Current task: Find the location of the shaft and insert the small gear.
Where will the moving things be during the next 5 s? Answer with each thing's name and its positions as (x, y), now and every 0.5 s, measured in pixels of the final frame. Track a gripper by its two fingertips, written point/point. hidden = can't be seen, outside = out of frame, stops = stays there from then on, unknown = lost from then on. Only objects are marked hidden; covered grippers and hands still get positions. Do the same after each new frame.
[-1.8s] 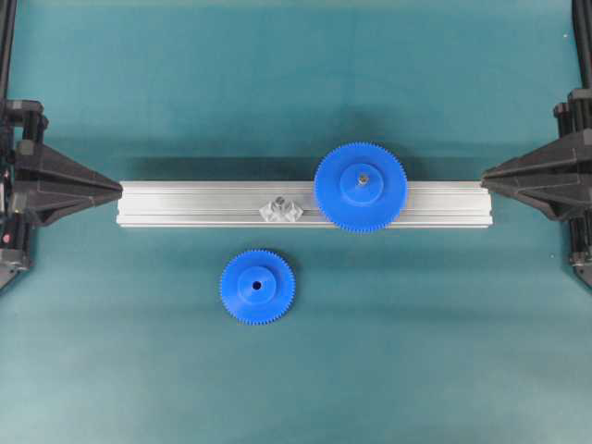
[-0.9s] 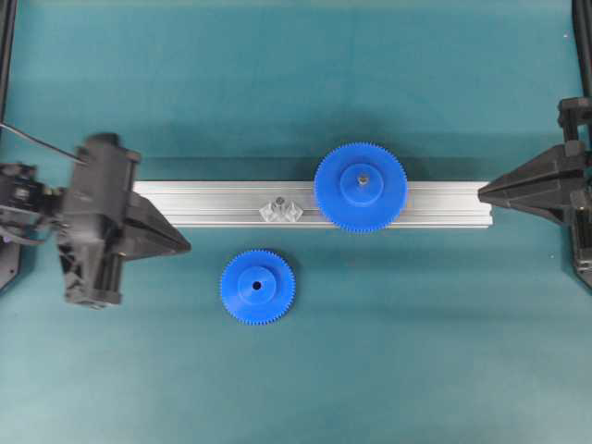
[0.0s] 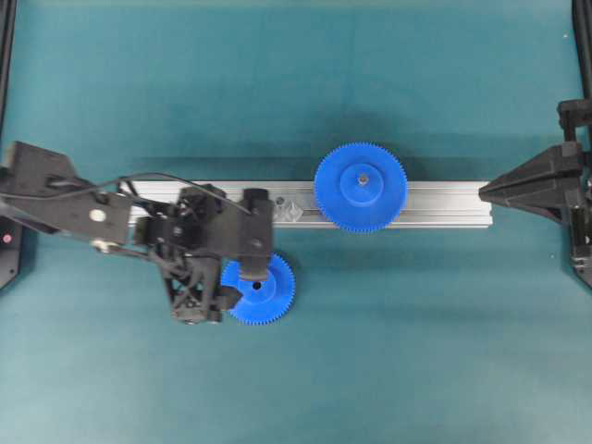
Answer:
small blue gear: (257, 287) (257, 287) (257, 287) (257, 287) (257, 287) (257, 287) (257, 287) (256, 287) (254, 287) (252, 283) (271, 234)
robot's left gripper: (258, 242)/(252, 303) (281, 261)/(276, 321) (276, 262)/(270, 321) (276, 264)/(270, 322) (276, 264)/(271, 322) (277, 263)/(271, 322) (279, 262)/(274, 321) (279, 262)/(274, 320) (279, 270)/(275, 313) (272, 263)/(268, 307) (294, 208)/(290, 254)
robot's right gripper: (484, 191)/(483, 185) (486, 193)/(486, 187) (492, 193)/(491, 186) (492, 193)/(491, 187) (492, 194)/(492, 188) (492, 195)/(492, 189) (492, 195)/(492, 189) (494, 195)/(494, 189) (494, 195)/(494, 189) (499, 194)/(499, 188) (502, 192)/(502, 186)

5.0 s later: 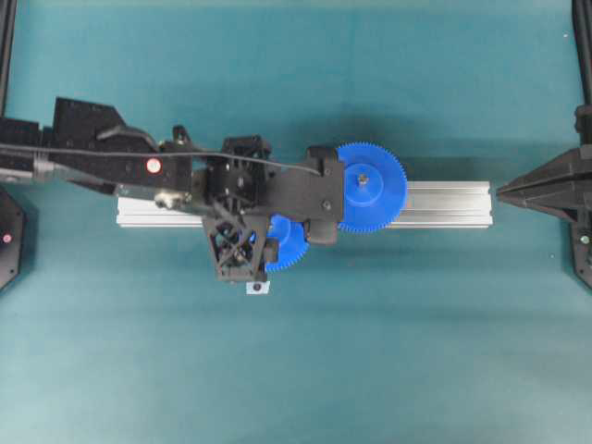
small blue gear: (271, 233) (274, 203) (280, 203) (282, 203) (281, 203) (280, 203) (279, 203) (281, 208) stops
robot's left gripper: (294, 207)/(290, 254) (296, 176)/(293, 222) (306, 178)/(303, 222) (294, 179)/(292, 223) (289, 180)/(287, 224) (277, 179)/(275, 227) (272, 179)/(269, 227) (295, 164)/(293, 214) (291, 156)/(290, 206) (280, 162)/(280, 218) (273, 187)/(272, 243)

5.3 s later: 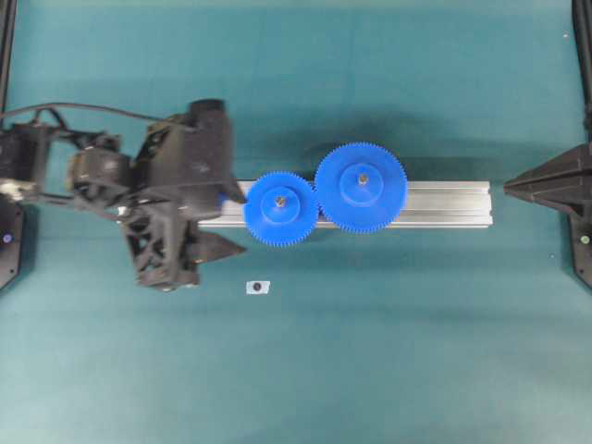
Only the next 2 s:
robot's left gripper: (255, 192)/(252, 250) (238, 195)/(232, 254) (237, 198)/(231, 256) stops

